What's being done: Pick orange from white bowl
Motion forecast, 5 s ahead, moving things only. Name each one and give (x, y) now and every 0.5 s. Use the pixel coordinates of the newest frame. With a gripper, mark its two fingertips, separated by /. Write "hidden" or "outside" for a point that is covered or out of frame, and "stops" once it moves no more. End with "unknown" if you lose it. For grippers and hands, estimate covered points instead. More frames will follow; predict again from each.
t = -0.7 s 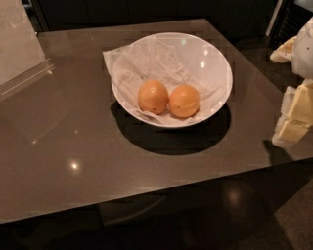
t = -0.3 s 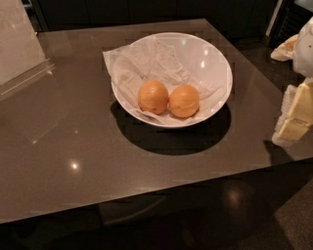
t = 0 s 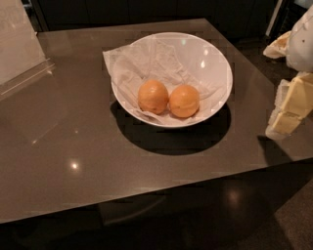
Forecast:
robot gripper: (265, 53)/(271, 135) (236, 54)/(244, 121) (221, 57)/(229, 116) (213, 61)/(220, 115) (200, 65)/(208, 114) (189, 68)/(199, 112) (184, 72)/(194, 114) (181, 77)/(191, 117) (179, 82)/(188, 121) stops

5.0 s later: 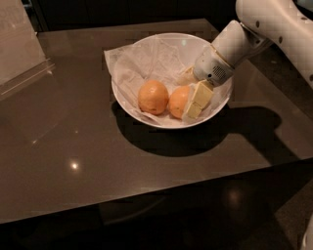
orange: (184, 103) (184, 103) (184, 103) (184, 103) (183, 103) (183, 102) (182, 103) (181, 103) (178, 102) (175, 99) (174, 95)
robot gripper: (178, 81)/(186, 120) (175, 81)/(183, 116) (173, 84)/(179, 112) (172, 88)/(177, 109) (171, 89)/(176, 109) (173, 94)/(180, 121) (174, 95)/(180, 122) (174, 95)/(179, 120) (172, 93)/(176, 118) (169, 88)/(173, 117) (167, 82)/(172, 113)

